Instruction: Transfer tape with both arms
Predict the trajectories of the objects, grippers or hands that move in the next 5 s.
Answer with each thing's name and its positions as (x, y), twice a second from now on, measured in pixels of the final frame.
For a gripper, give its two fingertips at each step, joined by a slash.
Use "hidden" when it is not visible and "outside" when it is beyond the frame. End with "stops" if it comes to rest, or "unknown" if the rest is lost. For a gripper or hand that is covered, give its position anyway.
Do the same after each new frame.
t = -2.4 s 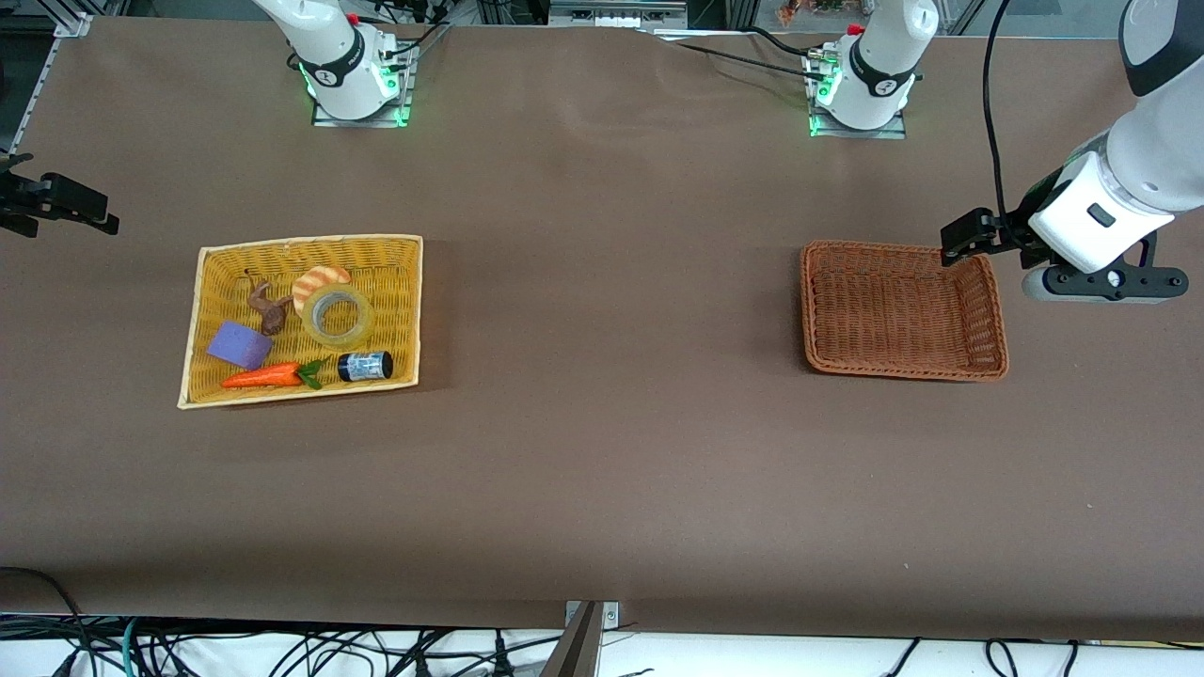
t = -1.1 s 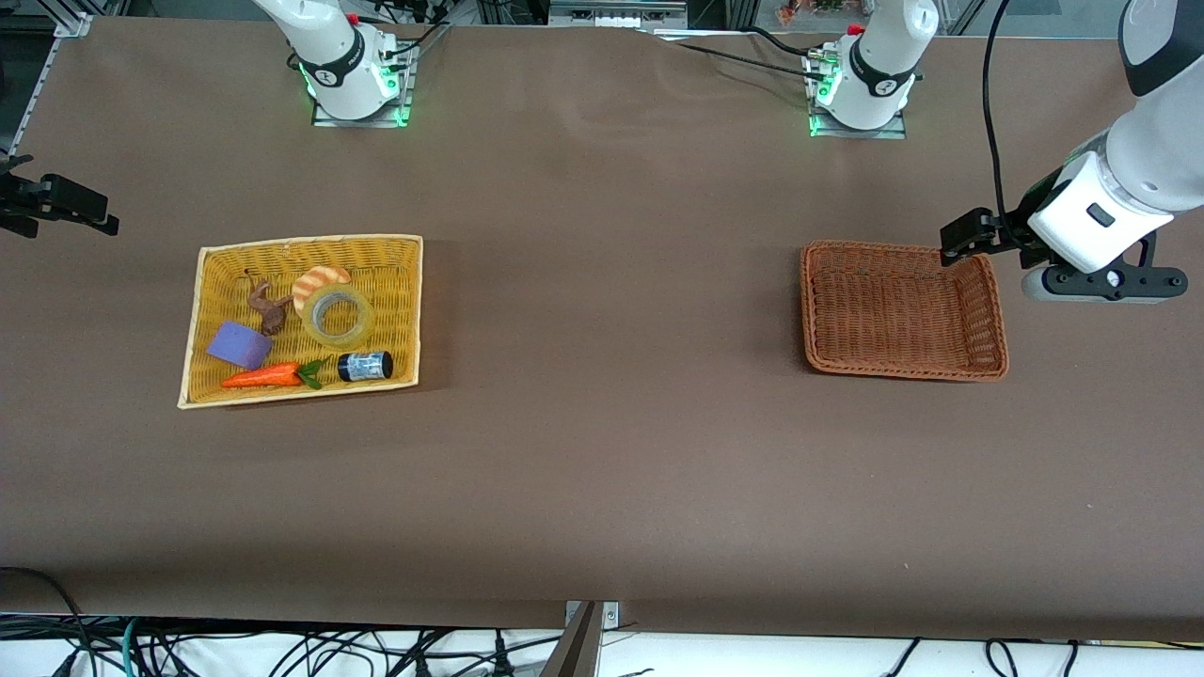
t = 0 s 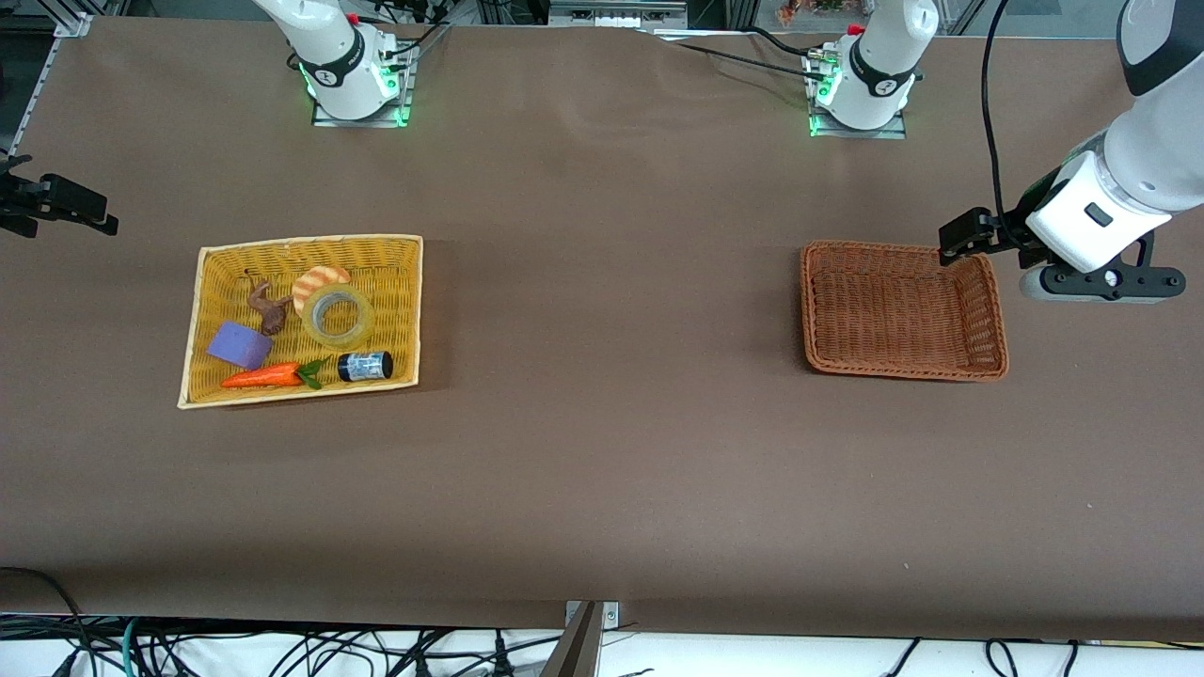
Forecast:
yellowish tape roll: (337, 314) (337, 314) (337, 314) (337, 314) (337, 314) (337, 314) (337, 314) (334, 306) (423, 300) (532, 294) (611, 294)
robot's right gripper: (38, 229)/(112, 228) (61, 243)/(133, 240) (110, 249)/(176, 244) (207, 292)/(264, 289) (261, 300)/(312, 297) (273, 310)/(322, 307) (285, 314)/(326, 312) (301, 309)/(312, 308) (333, 287)/(347, 287) (511, 270)/(525, 271) (575, 293)/(587, 294)

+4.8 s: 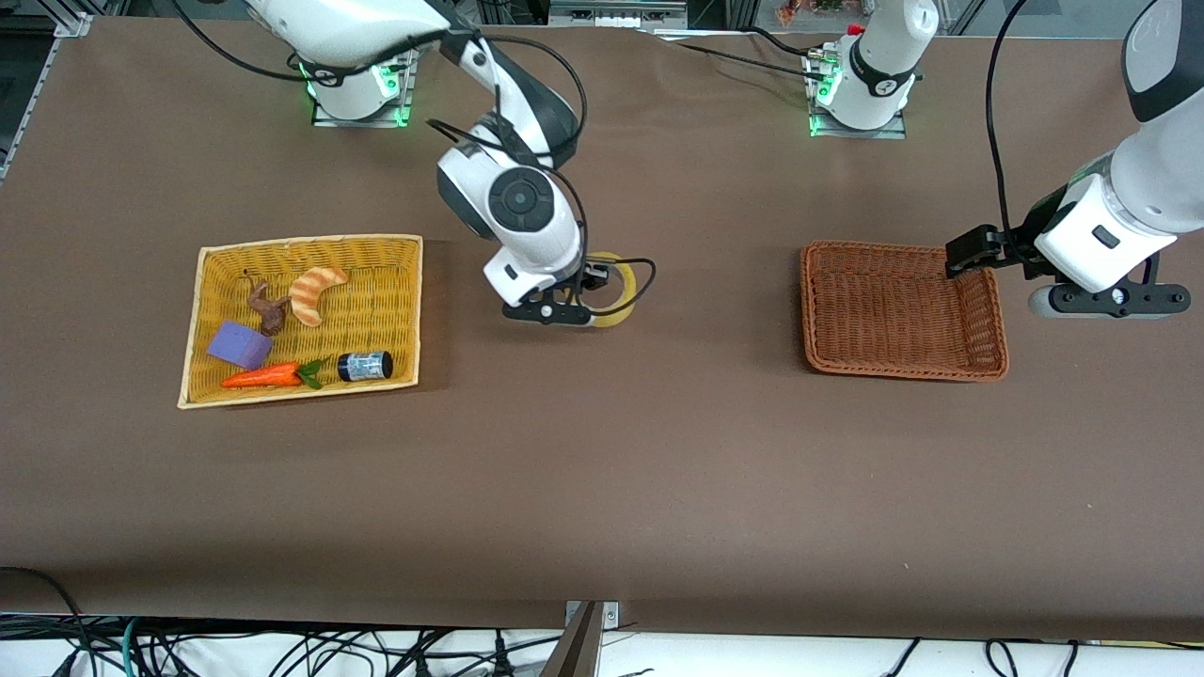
yellowish tape roll: (604, 290) (617, 302) (610, 312) (609, 312) (609, 312) (609, 312) (609, 312) (609, 312) (610, 314) (612, 322) (681, 336)
robot's left gripper: (950, 270)/(1021, 271) (950, 270)/(1021, 271) (947, 269)/(1019, 271) (941, 269)/(1012, 271) (858, 287)/(924, 295) (801, 300)/(856, 309) (704, 306)/(757, 306) (625, 308)/(673, 302) (601, 310)/(646, 303) (627, 326)/(644, 325) (652, 333)/(664, 332)
robot's right gripper: (565, 288)/(577, 289) (583, 302)/(594, 303) (571, 317)/(595, 318) (440, 338)/(501, 335) (208, 318)/(274, 315) (75, 296)/(146, 303) outside/(46, 275) outside/(75, 269) (25, 252)/(101, 258) (45, 251)/(120, 255) (45, 250)/(119, 255)

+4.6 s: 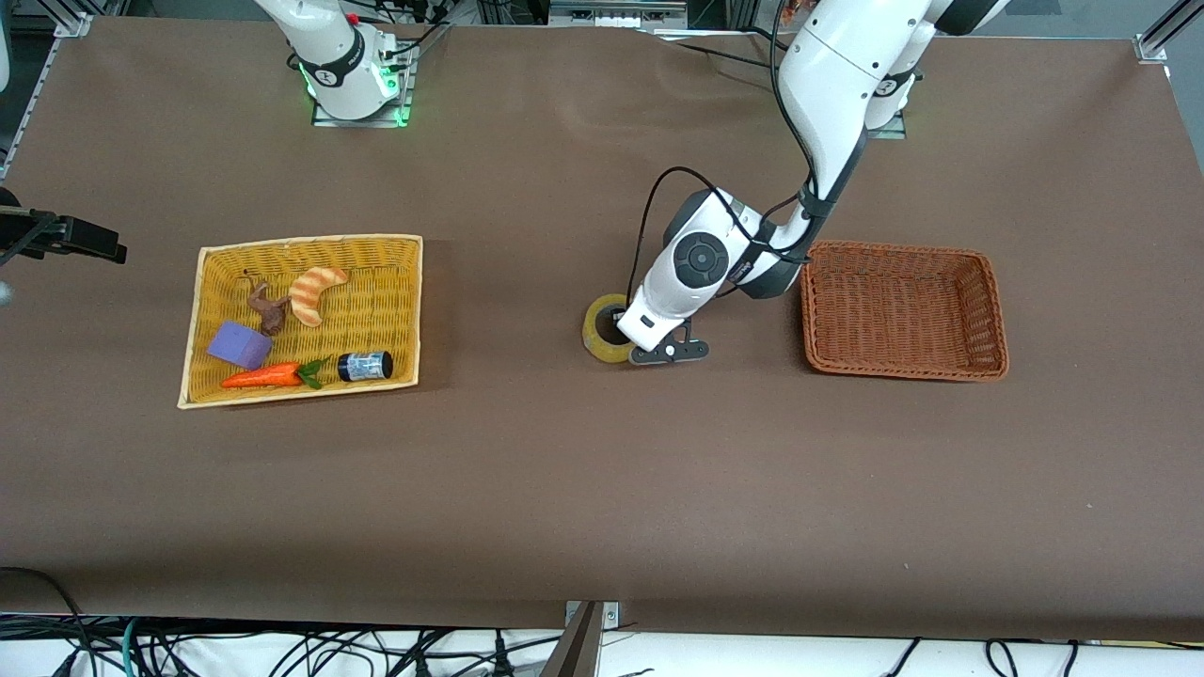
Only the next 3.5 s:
yellowish tape roll: (613, 327) (701, 339) (820, 323) (865, 315) stops
robot's left gripper: (630, 327)/(642, 326) (682, 337)/(694, 336) (861, 327)/(873, 330) (885, 320)/(896, 324) (890, 315)/(932, 328) (945, 267)/(1013, 289) (963, 201)/(1037, 217) (991, 211)/(1061, 220)

